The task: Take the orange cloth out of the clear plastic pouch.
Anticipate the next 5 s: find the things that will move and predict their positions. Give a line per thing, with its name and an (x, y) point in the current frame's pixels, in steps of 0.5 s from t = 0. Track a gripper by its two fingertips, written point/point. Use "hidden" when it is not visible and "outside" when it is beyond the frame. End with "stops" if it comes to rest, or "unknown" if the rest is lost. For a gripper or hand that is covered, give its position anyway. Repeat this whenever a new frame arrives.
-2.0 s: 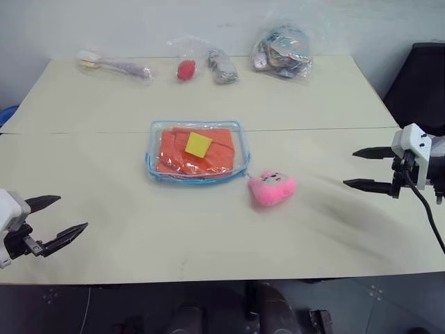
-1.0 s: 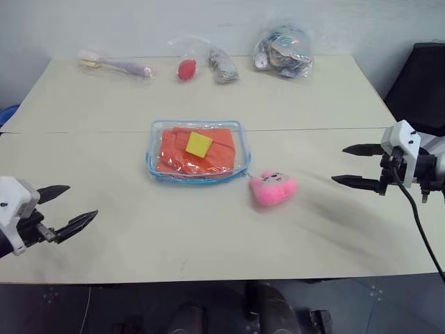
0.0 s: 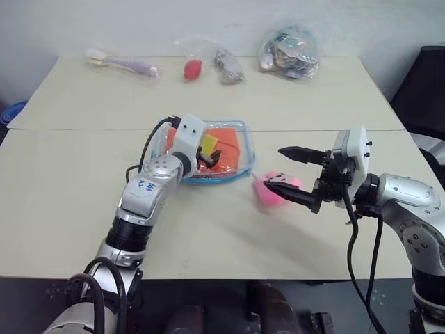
yellow square pad: (199, 145) (207, 145) (177, 132) (8, 183) (6, 221) hidden (3, 225) (3, 225) hidden (3, 225) hidden
clear plastic pouch with blue trim: (198, 152) (198, 152) (198, 152) (198, 152) (198, 152) (198, 152) (198, 152) (198, 155) (190, 176) stops
orange cloth: (196, 151) (196, 151) (196, 151) (196, 151) (196, 151) (196, 151) (196, 151) (196, 155) (190, 178) stops
left gripper: (197, 141)/(220, 150) (201, 142)/(220, 148) (169, 132)/(181, 140) (5, 186)/(19, 181) (2, 216)/(15, 202) (120, 144)/(138, 179) (161, 152)/(166, 182) (161, 171)/(161, 175) (151, 192)/(148, 199) (154, 186)/(153, 203) (156, 181)/(163, 209)
right gripper: (277, 150)/(263, 182) (277, 152)/(264, 184) (275, 154)/(261, 187) (254, 163)/(250, 200) (250, 162)/(248, 200) (260, 164)/(254, 200) (264, 164)/(255, 200) (265, 165)/(257, 201) (270, 172)/(266, 210) (273, 173)/(270, 210) (286, 169)/(271, 192)

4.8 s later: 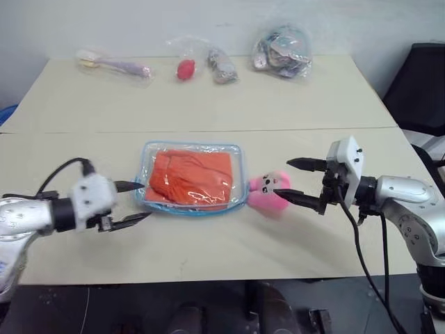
pink plush charm: (271, 191) (268, 192) (268, 181) (244, 211) (224, 234) (219, 240) (222, 239) (225, 240) (227, 239) (222, 239) (217, 239)
left gripper: (145, 186)/(152, 212) (172, 174)/(180, 205) (178, 169)/(187, 200) (179, 168)/(188, 199) (189, 183)/(196, 213) (202, 209)/(206, 238) (207, 216)/(212, 242) (213, 216)/(220, 242) (220, 227)/(224, 239) (216, 233)/(218, 236) (210, 235)/(211, 237)
right gripper: (286, 162)/(273, 191) (286, 178)/(269, 195) (277, 178)/(272, 183) (259, 201)/(257, 212) (234, 220)/(236, 244) (230, 221)/(238, 255) (246, 204)/(255, 242) (255, 190)/(262, 228) (253, 186)/(260, 224) (238, 194)/(244, 223) (224, 207)/(227, 219)

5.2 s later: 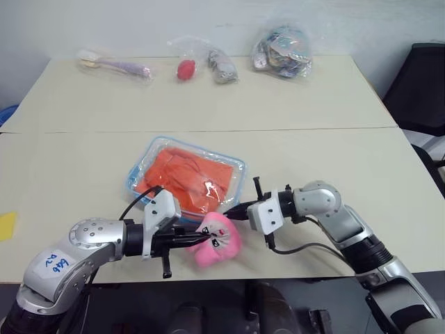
clear plastic pouch with blue trim: (187, 180) (193, 181) (215, 183) (215, 183) (218, 184) (218, 184) (218, 183) (223, 179) (229, 174) (234, 173) (234, 171)
orange cloth: (186, 180) (192, 182) (212, 183) (212, 183) (215, 184) (215, 184) (216, 183) (220, 180) (227, 174) (231, 173) (231, 172)
pink plush charm: (216, 239) (198, 239) (123, 212) (135, 217) (142, 217) (144, 218) (145, 218) (151, 213) (162, 204) (167, 203) (168, 203)
left gripper: (210, 235)/(211, 237) (191, 233)/(193, 236) (114, 207)/(115, 210) (109, 209)/(124, 228) (116, 197)/(133, 224) (167, 193)/(173, 226) (184, 197)/(185, 219) (188, 196)/(189, 199) (196, 177)/(197, 180) (204, 178)/(205, 181) (207, 178)/(209, 181)
right gripper: (223, 213)/(225, 216) (238, 207)/(239, 210) (270, 192)/(272, 196) (270, 185)/(274, 212) (272, 185)/(274, 222) (264, 190)/(264, 231) (262, 191)/(260, 232) (261, 189)/(259, 229) (257, 192)/(253, 221) (247, 196)/(243, 205) (246, 184)/(242, 203)

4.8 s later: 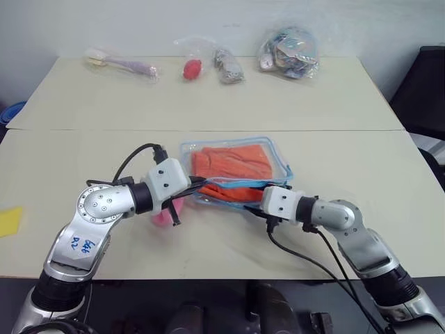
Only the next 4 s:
clear plastic pouch with blue trim: (236, 172) (232, 169) (229, 166) (233, 167) (232, 166) (235, 163) stops
orange cloth: (232, 173) (229, 170) (226, 168) (231, 172) (239, 188) (307, 182) (355, 186) (369, 192) (373, 192)
pink plush charm: (168, 203) (169, 204) (170, 204) (173, 200) (175, 197) (176, 196) (176, 199) stops
left gripper: (207, 179)/(208, 182) (209, 177)/(210, 181) (211, 176)/(212, 180) (216, 169)/(218, 173) (216, 169)/(217, 173) (206, 171)/(209, 181) (205, 166)/(212, 197) (214, 168)/(221, 207) (210, 164)/(217, 204)
right gripper: (247, 187)/(243, 207) (244, 180)/(239, 198) (241, 173)/(234, 189) (239, 183)/(241, 186) (256, 193)/(258, 198) (329, 163)/(332, 169) (382, 168)/(382, 174) (397, 193)/(394, 206) (400, 190)/(394, 215)

